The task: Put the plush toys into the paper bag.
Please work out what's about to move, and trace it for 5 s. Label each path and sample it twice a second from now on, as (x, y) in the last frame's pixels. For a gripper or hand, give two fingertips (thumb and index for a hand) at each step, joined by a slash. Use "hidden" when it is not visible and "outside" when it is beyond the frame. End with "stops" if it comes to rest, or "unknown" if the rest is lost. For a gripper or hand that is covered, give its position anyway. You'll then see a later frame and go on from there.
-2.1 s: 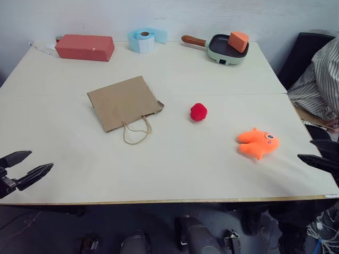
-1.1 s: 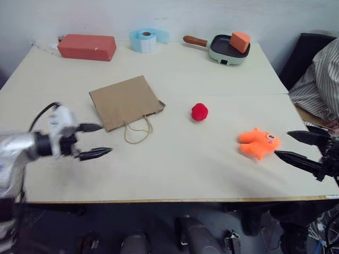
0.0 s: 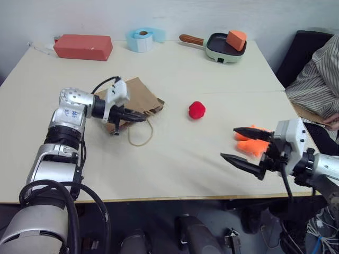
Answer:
brown paper bag: (127, 106) (133, 119) (140, 128) (145, 136) (145, 142) (143, 137) (141, 140) (142, 140) (149, 144) stops
orange plush monster: (256, 141) (255, 140) (252, 138) (247, 136) (245, 135) (244, 135) (243, 135) (246, 137) (254, 140) (257, 141) (255, 138)
red plush ball: (197, 110) (195, 110) (192, 109) (188, 108) (186, 108) (185, 108) (184, 108) (187, 109) (194, 110) (198, 111) (198, 111)
left gripper: (147, 117)/(146, 120) (156, 105)/(156, 107) (168, 102)/(167, 104) (175, 105)/(175, 108) (183, 119)/(183, 121) (181, 111)/(180, 113) (180, 92)/(180, 94) (183, 80)/(182, 82) (180, 108)/(180, 111) (177, 112)/(177, 114) (177, 110)/(176, 112)
right gripper: (233, 129)/(220, 154) (189, 126)/(185, 134) (162, 131)/(161, 133) (148, 142)/(148, 144) (136, 145)/(135, 150) (130, 139)/(129, 147) (129, 139)/(128, 144) (136, 140)/(136, 144) (176, 145)/(175, 148) (251, 136)/(247, 140) (253, 132)/(251, 136)
hand on the left: outside outside outside outside (307, 110)/(307, 119) (300, 109)/(301, 118) (303, 110)/(305, 119) (313, 112)/(315, 122) (331, 114)/(333, 126) (337, 116)/(335, 129) (334, 117)/(332, 128)
hand on the right: (324, 122)/(326, 128) (322, 120)/(325, 126) (319, 118)/(321, 124) (319, 116)/(323, 122) (324, 117)/(330, 122) (317, 115)/(322, 124) (318, 111)/(321, 120) (324, 108)/(327, 114) (331, 111)/(335, 117) outside outside

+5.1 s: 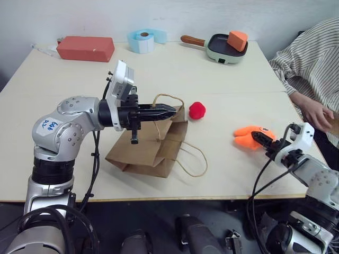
brown paper bag: (150, 143) (146, 142) (142, 140) (137, 139) (135, 140) (133, 139) (135, 138) (137, 136) stops
orange plush monster: (255, 138) (215, 138) (172, 136) (154, 135) (155, 139) (152, 139) (154, 139) (156, 136) (158, 134) stops
red plush ball: (198, 111) (198, 111) (196, 110) (195, 110) (194, 110) (194, 107) (190, 117) (170, 126) (150, 136) stops
left gripper: (177, 110)/(176, 112) (168, 106)/(168, 108) (166, 102)/(166, 105) (165, 99)/(165, 102) (156, 97)/(157, 99) (155, 94)/(155, 96) (156, 92)/(157, 94) (158, 91)/(159, 93) stops
right gripper: (253, 132)/(252, 135) (213, 133)/(212, 136) (171, 132)/(170, 135) (163, 129)/(159, 136) (187, 120)/(177, 130) (194, 107)/(186, 112) (191, 120)/(188, 124) (174, 117)/(168, 130) (156, 114)/(148, 135) (179, 129)/(172, 142) (182, 146)/(180, 150)
hand on the left: (334, 117)/(331, 128) (328, 117)/(327, 129) (326, 116)/(326, 130) (327, 117)/(325, 130) (331, 119)/(323, 132) (333, 120)/(322, 133) (335, 120)/(324, 132) (334, 124)/(325, 133) (333, 127)/(327, 133) (330, 129)/(326, 135) (326, 130)/(324, 135)
hand on the right: outside outside outside outside outside (332, 124)/(330, 137) (336, 128)/(331, 138) (336, 131)/(332, 138) (336, 135)/(332, 139) (334, 131)/(334, 138) (330, 130)/(334, 139)

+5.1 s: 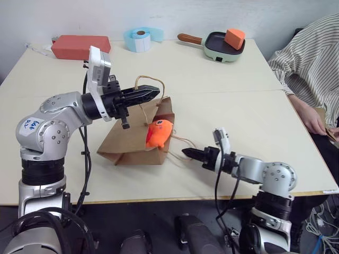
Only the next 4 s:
brown paper bag: (139, 134) (157, 122) (163, 120) (165, 121) (167, 121) (166, 117) (171, 118) (190, 137) (188, 142)
orange plush monster: (157, 134) (165, 118) (168, 117) (169, 118) (169, 117) hidden hidden hidden hidden
red plush ball: (147, 135) (159, 126) (161, 128) (162, 128) (162, 127) hidden hidden hidden hidden
left gripper: (159, 89)/(160, 91) (149, 71)/(150, 73) (147, 76)/(151, 81) (144, 102)/(153, 115) (144, 125)/(157, 146) (147, 118)/(160, 134) (157, 121)/(161, 126) (170, 133)/(172, 135) (135, 125)/(134, 139)
right gripper: (182, 150)/(182, 151) (205, 92)/(204, 93) (193, 95)/(189, 99) (193, 120)/(188, 126) (179, 140)/(177, 145) (164, 136)/(163, 139) (180, 138)/(180, 140) (244, 147)/(234, 171) (271, 140)/(261, 168)
hand on the left: (325, 130)/(324, 135) outside (326, 122)/(324, 130) (327, 126)/(322, 132) (328, 130)/(319, 133) (329, 131)/(321, 135) (332, 132)/(323, 136) (331, 133)/(323, 137) (329, 131)/(320, 137)

